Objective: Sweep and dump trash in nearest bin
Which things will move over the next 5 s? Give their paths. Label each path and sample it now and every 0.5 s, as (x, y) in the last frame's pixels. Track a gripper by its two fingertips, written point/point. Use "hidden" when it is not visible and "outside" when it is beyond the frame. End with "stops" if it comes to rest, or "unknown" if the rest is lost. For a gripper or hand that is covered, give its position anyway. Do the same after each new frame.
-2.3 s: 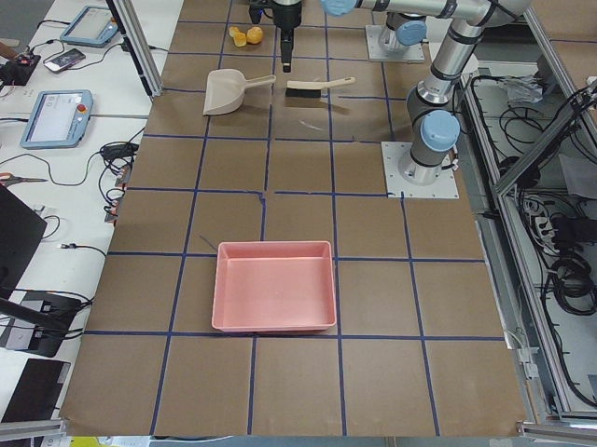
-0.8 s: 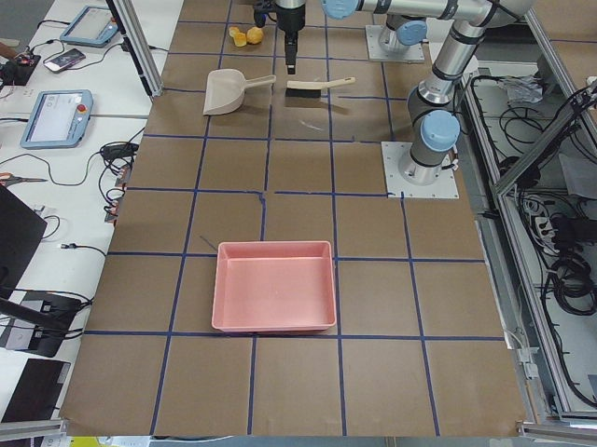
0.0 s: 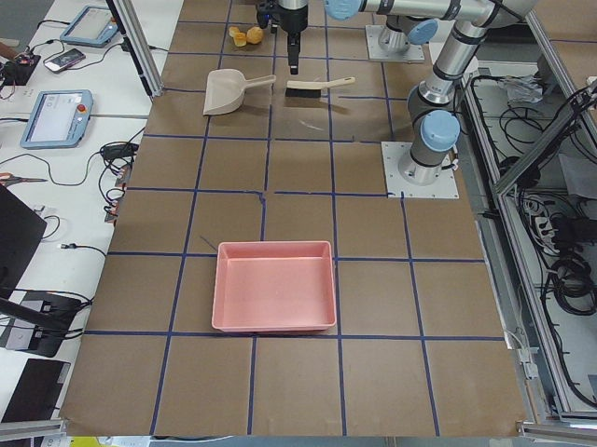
beige dustpan: (231, 90) (231, 90) (231, 90) (231, 91) (231, 93) (229, 90) (224, 74) (227, 42) (231, 17) (240, 6) (249, 4)
robot's left gripper: (295, 75)/(296, 57) (296, 76)/(297, 58) (296, 76)/(297, 58) (296, 76)/(297, 58) (296, 76)/(297, 58) (296, 76)/(297, 58) (296, 75)/(298, 57) (309, 76)/(310, 58) (324, 72)/(324, 56) (335, 76)/(336, 61) (340, 86)/(341, 72)
robot's right gripper: (274, 36)/(272, 24) (265, 53)/(263, 41) (261, 82)/(259, 69) (266, 87)/(264, 76) (266, 87)/(265, 79) (265, 86)/(264, 81) (257, 66)/(255, 61) (259, 24)/(257, 20) outside outside outside

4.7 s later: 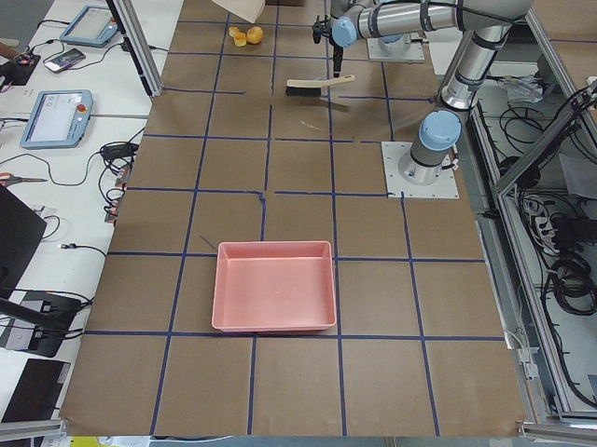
beige dustpan: (243, 3) (252, 4) (260, 6) (257, 8) (254, 9) (253, 11) (253, 12) stops
hand brush with black bristles: (314, 88) (314, 87) (314, 87) (314, 87) (314, 86) (309, 79) (304, 72) (295, 64) (265, 47) (247, 41) (245, 45)
robot's left gripper: (336, 78)/(337, 64) (342, 89)/(343, 76) (343, 90)/(344, 76) (343, 89)/(344, 78) (343, 89)/(344, 80) (342, 86)/(343, 82) (340, 81)/(341, 77) (320, 64)/(321, 59) (288, 48)/(288, 43) (273, 46)/(274, 41) (272, 48)/(272, 43)

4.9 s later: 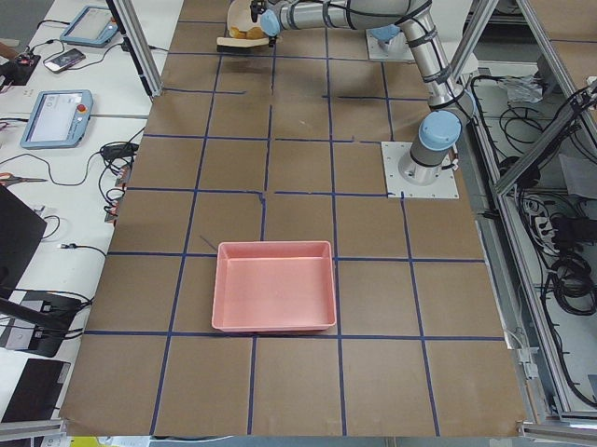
hand brush with black bristles: (244, 45) (252, 44) (254, 41) (256, 37) (257, 35) (259, 32) (259, 30) (259, 28) (259, 27) (257, 32) (253, 43)
small yellow-orange scrap: (234, 32) (234, 32) (235, 31) (235, 31) (235, 29) (234, 27) (234, 26) (234, 26) (233, 25) (234, 20) (234, 11)
robot's left gripper: (272, 48)/(272, 43) (279, 46)/(279, 42) (282, 43)/(282, 39) (282, 39)/(282, 35) (283, 37)/(283, 32) (287, 35)/(287, 31) (288, 31)/(288, 26) (289, 31)/(290, 26) (288, 30)/(289, 26) (283, 35)/(283, 30) (273, 38)/(273, 33)

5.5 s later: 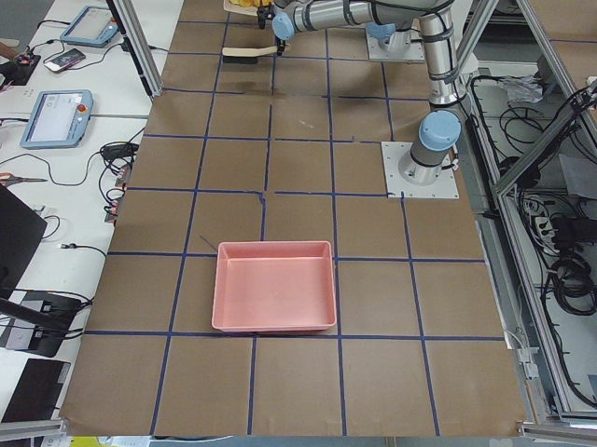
hand brush with black bristles: (249, 54) (269, 69) (290, 84) (295, 88) (295, 88) stops
robot's left gripper: (279, 56)/(279, 51) (311, 76)/(311, 71) (323, 85)/(323, 80) (324, 87)/(324, 82) (324, 86)/(324, 82) (324, 87)/(324, 82) (326, 88)/(326, 84) (327, 89)/(327, 84) (327, 92)/(327, 81) (326, 91)/(326, 79) (312, 88)/(310, 73)

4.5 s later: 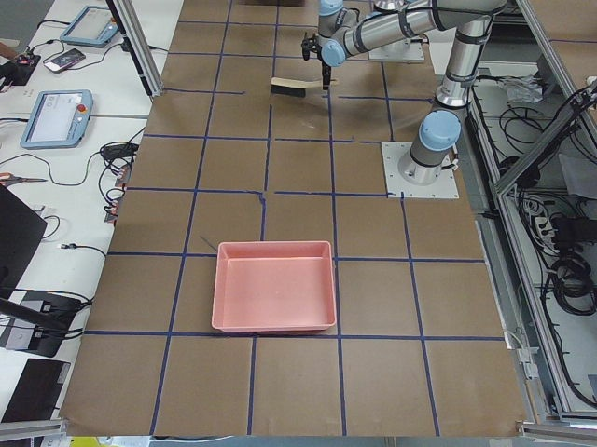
beige dustpan: hidden hidden hidden (227, 23) (229, 42) (231, 58) (234, 69) (238, 79) (241, 87) stops
robot's left gripper: (326, 91)/(326, 79) (311, 88)/(309, 73) (297, 89)/(296, 73) (283, 86)/(284, 69) (275, 89)/(278, 72) (279, 79)/(281, 62) (281, 74)/(283, 56) (282, 72)/(284, 55) stops
robot's right gripper: outside outside outside (260, 4)/(258, 0) (260, 32)/(259, 27) (269, 52)/(267, 47) (269, 66)/(268, 61) (271, 73)/(270, 68) (274, 78)/(273, 73) (273, 79)/(273, 69) (269, 51)/(270, 37)

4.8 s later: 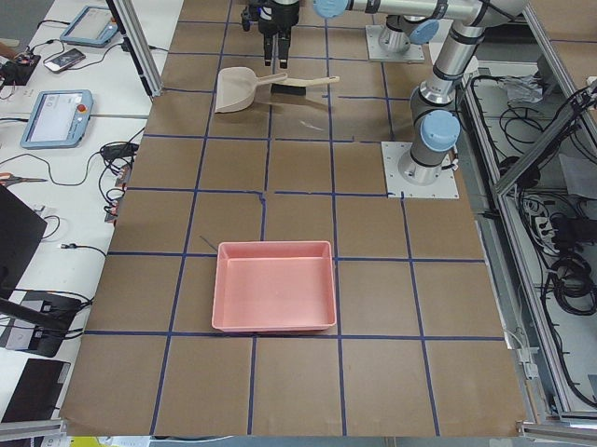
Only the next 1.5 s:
robot's right gripper: (270, 67)/(270, 53) (276, 23)/(276, 9) outside outside

